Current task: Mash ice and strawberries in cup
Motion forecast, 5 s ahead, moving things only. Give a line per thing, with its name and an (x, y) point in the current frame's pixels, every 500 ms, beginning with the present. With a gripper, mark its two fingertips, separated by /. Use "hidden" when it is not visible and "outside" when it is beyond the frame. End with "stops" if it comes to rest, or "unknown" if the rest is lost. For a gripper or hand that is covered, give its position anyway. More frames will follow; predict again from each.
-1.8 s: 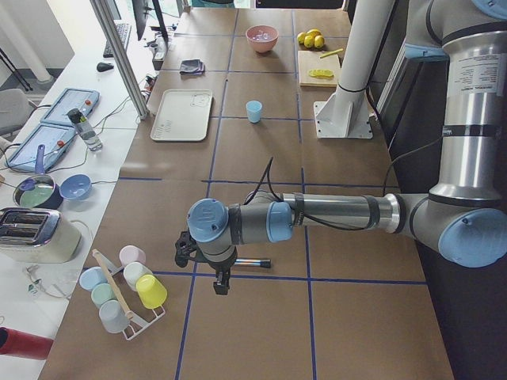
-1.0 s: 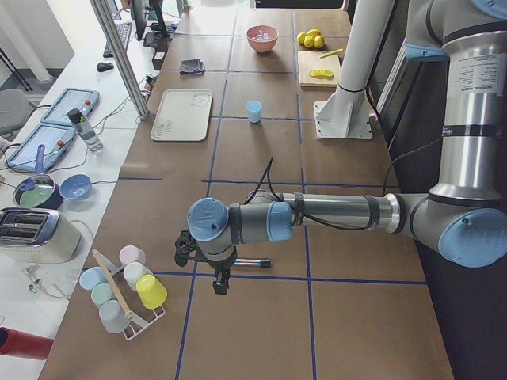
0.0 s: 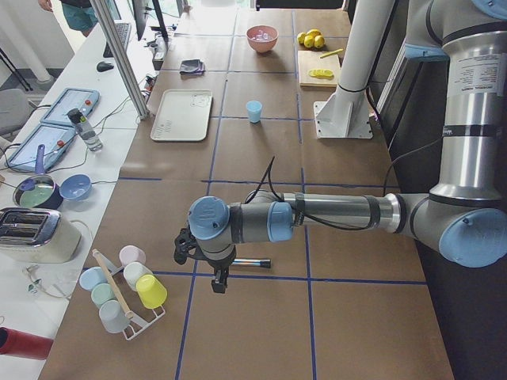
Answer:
robot's right gripper: (257, 10)/(256, 4) (260, 19)/(260, 13) (265, 29)/(265, 22) (267, 31)/(267, 25) (268, 34)/(268, 28) (267, 36)/(267, 30) (266, 38)/(266, 32) (266, 39)/(266, 33) (266, 38)/(266, 34) (266, 36)/(266, 34) (269, 29)/(269, 27)

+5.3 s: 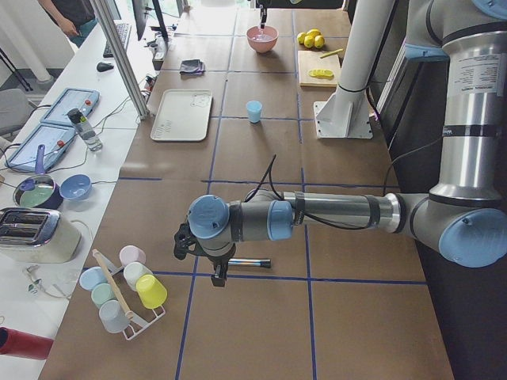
clear ice cube: (262, 28) (247, 37) (245, 62) (248, 79) (251, 91) (255, 104) hidden hidden hidden hidden hidden
robot's left gripper: (224, 278)/(229, 248) (224, 278)/(229, 248) (223, 278)/(228, 248) (223, 278)/(228, 248) (223, 278)/(228, 248) (223, 277)/(228, 247) (223, 277)/(228, 247) (223, 276)/(228, 246) (221, 273)/(226, 243) (219, 269)/(225, 239) (218, 262)/(224, 233)
robot's right gripper: (262, 28)/(261, 26) (244, 39)/(244, 37) (243, 66)/(242, 64) (249, 97)/(249, 94) (253, 103)/(252, 100) (254, 103)/(254, 100) (255, 104)/(255, 100) (254, 105)/(256, 94) (248, 77)/(250, 67) (245, 47)/(246, 38) (248, 28)/(248, 20)

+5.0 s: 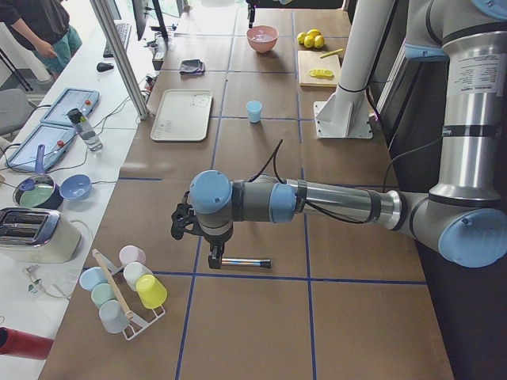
robot's right gripper: (249, 28)/(248, 19) (253, 26)/(253, 18) (257, 29)/(257, 23) (259, 30)/(259, 25) (259, 31)/(259, 26) (259, 32)/(259, 27) (259, 33)/(259, 29) (260, 35)/(260, 30) (259, 35)/(259, 32) (260, 32)/(259, 30) (258, 27)/(258, 25)

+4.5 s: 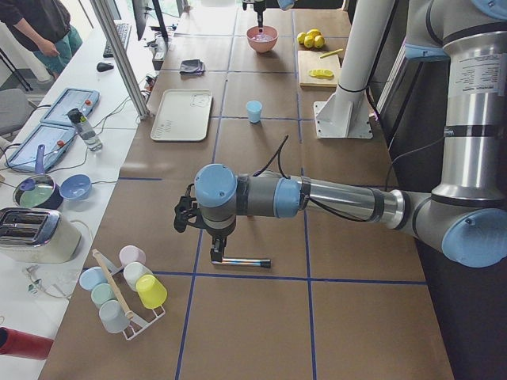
clear ice cube: (261, 32) (254, 31) (249, 38) (250, 64) (251, 90) (252, 97) (253, 101) (254, 104) hidden hidden hidden
robot's left gripper: (220, 255)/(225, 226) (222, 255)/(227, 226) (224, 257)/(228, 228) (224, 259)/(229, 229) (225, 261)/(229, 231) stops
robot's right gripper: (259, 32)/(259, 30) (258, 27)/(258, 25) (244, 34)/(244, 32) (240, 62)/(240, 61) (249, 93)/(249, 91) (256, 103)/(256, 101) (254, 103)/(254, 101) (253, 103)/(253, 101) (253, 104)/(252, 98) (253, 101)/(252, 92) (255, 73)/(255, 65)

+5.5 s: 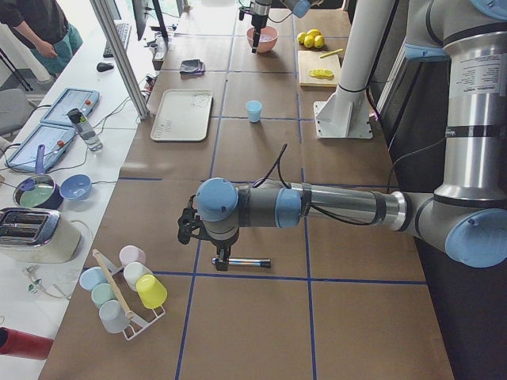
robot's right gripper: (251, 47)/(252, 39) (253, 32)/(252, 25) (255, 29)/(253, 23) (257, 32)/(255, 25) (258, 34)/(256, 28) (259, 37)/(257, 31) (258, 39)/(256, 34) (258, 39)/(256, 35) (258, 39)/(257, 36) (258, 38)/(257, 36) (257, 33)/(256, 32)

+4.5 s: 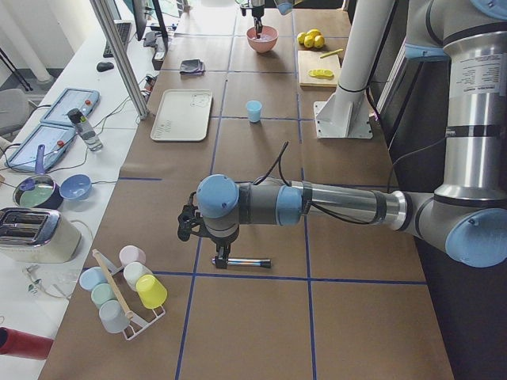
clear ice cube: (258, 38) (253, 45) (247, 53) (248, 69) (251, 88) (253, 103) (253, 104) hidden hidden hidden hidden
robot's left gripper: (225, 261)/(229, 231) (225, 261)/(229, 232) (225, 262)/(230, 232) (224, 261)/(228, 232) (224, 263)/(228, 233) (224, 264)/(229, 234) (224, 263)/(229, 234) (223, 256)/(228, 227) (228, 240)/(232, 215) (239, 225)/(240, 203) (250, 215)/(248, 195)
robot's right gripper: (257, 38)/(257, 37) (257, 33)/(256, 32) (246, 46)/(245, 44) (246, 78)/(246, 76) (250, 98)/(250, 96) (251, 102)/(251, 99) (251, 103)/(251, 97) (248, 97)/(248, 87) (233, 70)/(233, 60) (227, 43)/(225, 35) (229, 28)/(226, 20)

